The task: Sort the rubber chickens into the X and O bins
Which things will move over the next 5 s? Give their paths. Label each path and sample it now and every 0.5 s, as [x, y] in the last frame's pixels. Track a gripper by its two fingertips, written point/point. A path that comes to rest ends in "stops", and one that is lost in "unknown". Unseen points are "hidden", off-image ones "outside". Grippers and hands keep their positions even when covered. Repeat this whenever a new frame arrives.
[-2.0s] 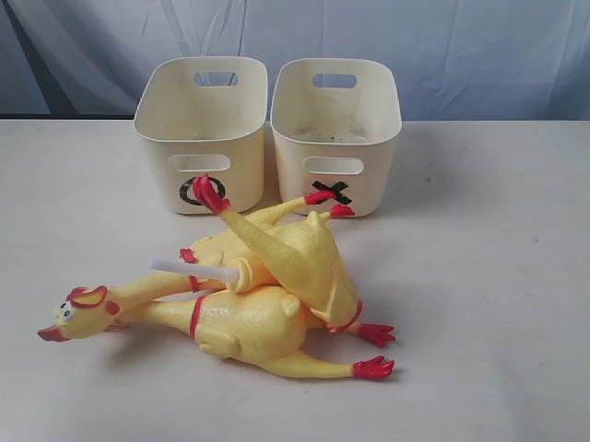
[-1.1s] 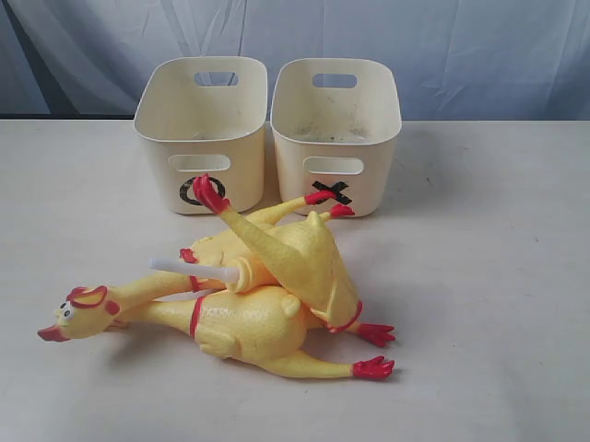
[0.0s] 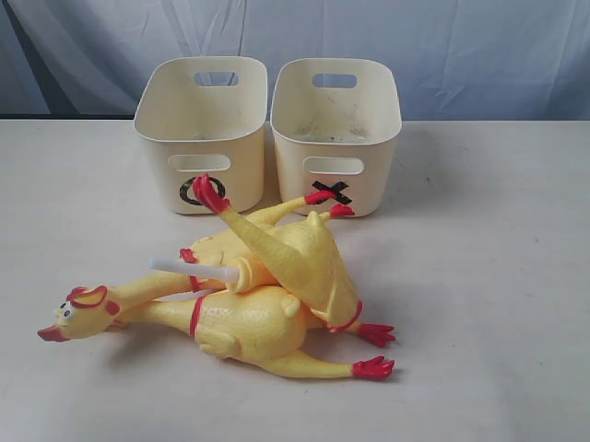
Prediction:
headless rubber chicken body: [295, 258] [295, 258] [295, 258] [295, 258] [295, 258] [295, 258] [295, 258] [295, 258] [294, 256] [285, 193] [301, 106]
robot's right gripper: outside outside outside [469, 163]/[469, 163] [336, 244]/[336, 244] [252, 227]/[260, 210] [222, 249]/[255, 193] [223, 248]/[248, 208] [232, 234]/[240, 221] [227, 182]/[237, 168] [230, 17]/[245, 4]

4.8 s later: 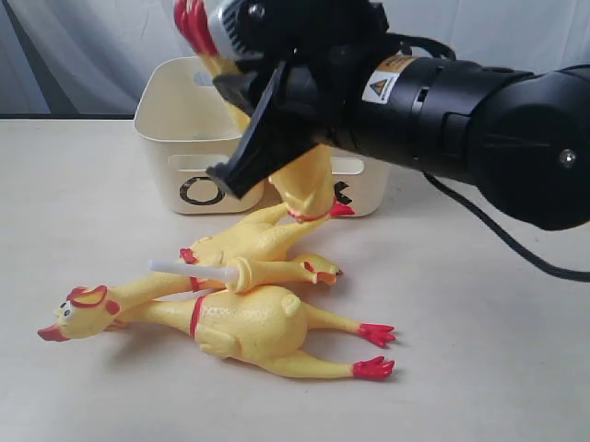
headless rubber chicken body: [276, 131] [339, 69] [338, 41] [332, 72] [328, 110] [323, 138] [320, 137] [323, 138] [327, 139] stops
robot's right gripper: [222, 87]/[235, 73] outside outside [313, 8]/[326, 5] [295, 12]/outside outside [251, 65]/[302, 38] [219, 251]/[234, 192] [197, 303]/[206, 244] [223, 295]/[227, 238] [221, 298]/[228, 246]

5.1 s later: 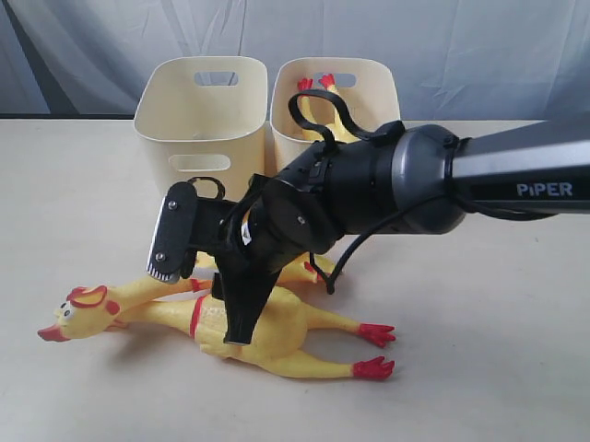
rubber chicken head with white tube: [257, 269] [257, 269] [249, 235] [242, 201] [249, 153] [256, 105] [285, 48] [316, 66] [335, 90] [339, 115] [336, 127]
robot's right gripper: [222, 292]/[228, 252] [223, 290]/[228, 253] [217, 268]/[224, 230] [201, 215]/[212, 174] [183, 162]/[198, 117] [176, 129]/[189, 82] [240, 38]/outside [273, 54]/[305, 37] [301, 52]/[333, 36] [309, 58]/[358, 39] [312, 44]/[362, 26]

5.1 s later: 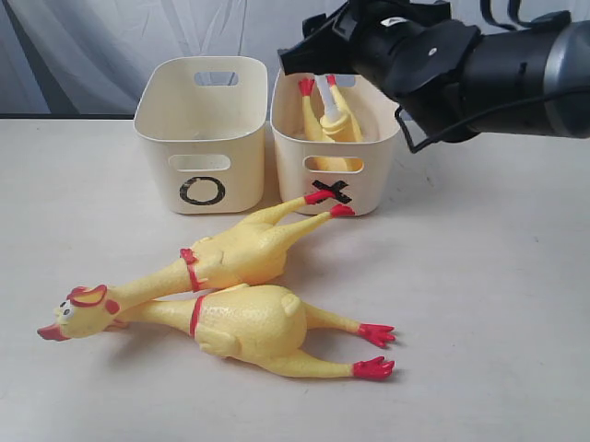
rubber chicken head with white tube: [336, 128] [321, 131] stops
robot's left gripper: outside outside outside outside outside outside outside outside/[1, 181] [96, 195]/[109, 207] [133, 215]/[164, 246] [151, 251]/[177, 283]
robot's right gripper: [314, 27]/[366, 10] outside outside outside outside outside [518, 321]/[518, 321] [516, 327]/[516, 327] [515, 330]/[515, 330] [512, 337]/[512, 337] [509, 347]/[509, 347]

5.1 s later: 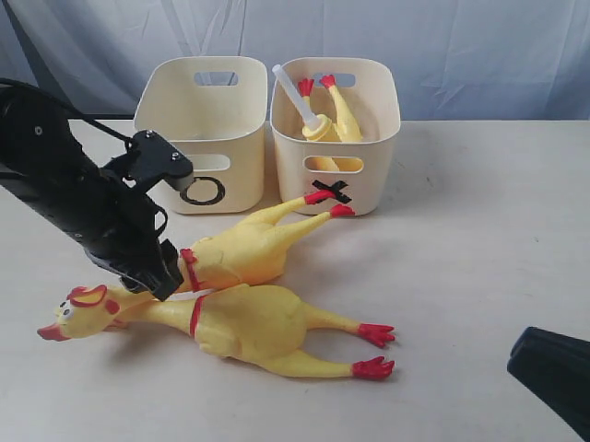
whole rubber chicken with red bow tie: [205, 267] [204, 267] [204, 266] [202, 267] [197, 270] [179, 269] [159, 234] [136, 81] [157, 57] [145, 101] [153, 115]
robot's left gripper: [150, 257]/[176, 289] [150, 269]/[173, 301] [155, 265]/[175, 293] [159, 276]/[169, 290] [154, 284]/[163, 297] [133, 274]/[141, 287] [106, 241]/[112, 257] [76, 98]/[88, 113] [109, 71]/[122, 82] [101, 98]/[114, 108] [108, 120]/[120, 128]
robot's right gripper: [509, 347]/[509, 347] [509, 347]/[509, 347] [509, 347]/[509, 347] [509, 347]/[509, 347] [509, 347]/[509, 347] [509, 347]/[509, 347] [509, 348]/[509, 348] [506, 359]/[506, 359] stops

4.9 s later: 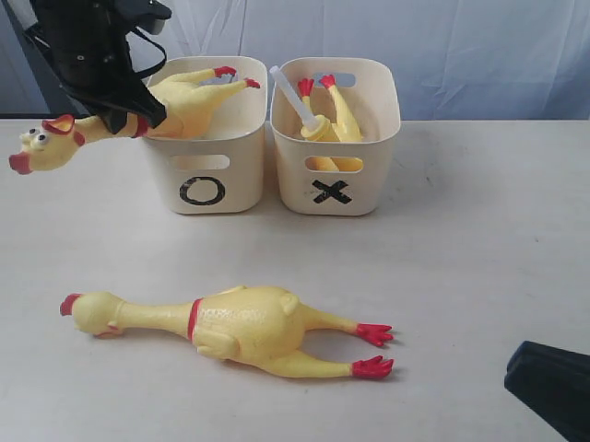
whole rubber chicken with red bow tie: [151, 115] [161, 114] [164, 113] [173, 129] [179, 134] stops
robot's left gripper: [106, 118]/[118, 126] [118, 121]/[130, 128] [122, 113]/[135, 121] [117, 102]/[145, 117] [114, 54]/[145, 69] [110, 12]/[144, 26] [113, 79]/[145, 100] [122, 311]/[114, 355] [161, 290]/[155, 328] [176, 288]/[169, 346] [181, 304]/[176, 346]
robot's right gripper: [506, 362]/[506, 362] [506, 362]/[506, 362] [506, 362]/[506, 362] [505, 362]/[505, 362] [505, 362]/[505, 362] [505, 363]/[505, 363] [504, 372]/[504, 372] [492, 423]/[492, 423] [488, 431]/[488, 431] stops

